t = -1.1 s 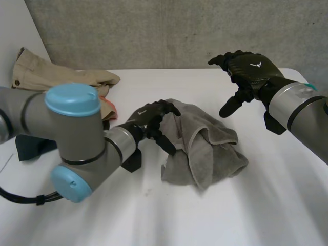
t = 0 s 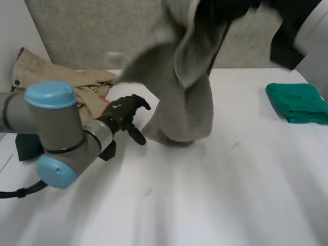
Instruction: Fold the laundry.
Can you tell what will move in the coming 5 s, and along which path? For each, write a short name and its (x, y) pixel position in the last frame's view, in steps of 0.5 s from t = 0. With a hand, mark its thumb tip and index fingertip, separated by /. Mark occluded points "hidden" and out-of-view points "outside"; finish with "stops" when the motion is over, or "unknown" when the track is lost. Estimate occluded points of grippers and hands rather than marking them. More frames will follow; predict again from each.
gray towel: (177, 74) (198, 104) (218, 133) (227, 146) (226, 140) (223, 115) (202, 108) (172, 97) (182, 94) (187, 138) (187, 138)
left robot hand: (143, 142)/(150, 109) (142, 154)/(151, 118) (141, 166)/(153, 128) (162, 178)/(176, 141) (159, 176)/(170, 138) (172, 172)/(178, 128) (149, 140)/(154, 128) (100, 76)/(106, 60) (112, 109)/(121, 90) (122, 164)/(133, 142) (116, 166)/(125, 145)
right robot hand: (211, 22)/(201, 8) (229, 58)/(215, 31) (246, 94)/(229, 54) (239, 126)/(206, 97) (229, 117)/(216, 103) (240, 44)/(227, 25) (256, 54)/(245, 41) (259, 87)/(250, 70) (264, 98)/(256, 79) (250, 149)/(232, 128) (252, 138)/(234, 118)

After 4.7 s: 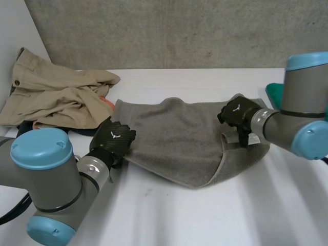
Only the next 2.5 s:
gray towel: (187, 138) (187, 137) (189, 132) (195, 109) (181, 58) (167, 8)
left robot hand: (121, 164)/(132, 142) (112, 167)/(121, 147) (98, 163)/(106, 145) (69, 129)/(77, 110) (66, 70)/(74, 55) (64, 11)/(71, 1)
right robot hand: (243, 146)/(221, 121) (257, 132)/(243, 116) (280, 116)/(271, 105) (326, 92)/(317, 80) outside outside

